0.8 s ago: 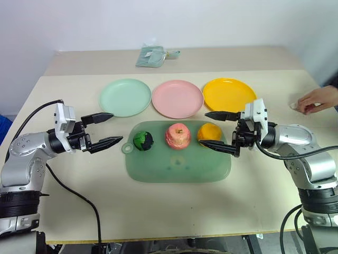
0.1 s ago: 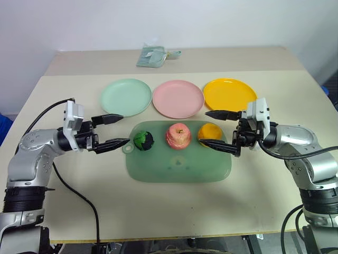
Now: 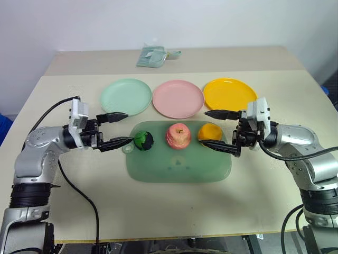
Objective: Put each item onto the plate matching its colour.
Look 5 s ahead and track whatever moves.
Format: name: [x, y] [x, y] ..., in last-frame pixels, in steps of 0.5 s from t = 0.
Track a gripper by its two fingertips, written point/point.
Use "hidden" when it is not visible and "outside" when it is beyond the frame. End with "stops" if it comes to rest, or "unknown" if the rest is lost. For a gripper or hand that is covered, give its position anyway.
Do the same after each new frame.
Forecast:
dark mangosteen with green top: [143, 141] [143, 141] [145, 139] [126, 101] [119, 90] [118, 97] stops
pink-red apple: [178, 136] [178, 136] [178, 136] [178, 136] [178, 136] [178, 136] [178, 136] [176, 137] [184, 102] [175, 102] [172, 104]
left gripper: [129, 115]/[135, 138] [144, 122]/[151, 146] [150, 130]/[154, 146] [127, 94]/[137, 103] [113, 79]/[131, 84] [127, 99]/[139, 114] [134, 120]/[140, 142] [132, 125]/[138, 148] [126, 112]/[138, 132] [126, 112]/[138, 132] [132, 121]/[138, 145]
right gripper: [204, 113]/[198, 140] [203, 112]/[197, 139] [204, 111]/[197, 138] [200, 90]/[186, 113] [196, 82]/[179, 102] [186, 102]/[174, 125] [178, 118]/[170, 141] [176, 123]/[169, 141] [186, 94]/[176, 103] [194, 73]/[176, 85] [201, 104]/[191, 124]

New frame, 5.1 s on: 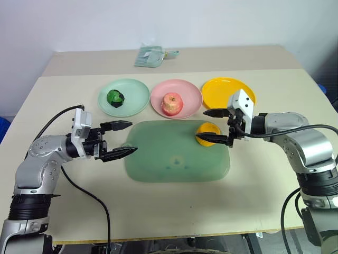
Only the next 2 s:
yellow-orange citrus fruit: [210, 135] [210, 133] [210, 118] [225, 99] [227, 99]
left gripper: [133, 123]/[138, 148] [135, 122]/[140, 146] [137, 116]/[144, 138] [139, 106]/[150, 126] [130, 108]/[139, 131]
right gripper: [203, 113]/[195, 135] [208, 121]/[202, 142] [211, 106]/[202, 122] [225, 83]/[211, 92] [209, 65]/[195, 86]

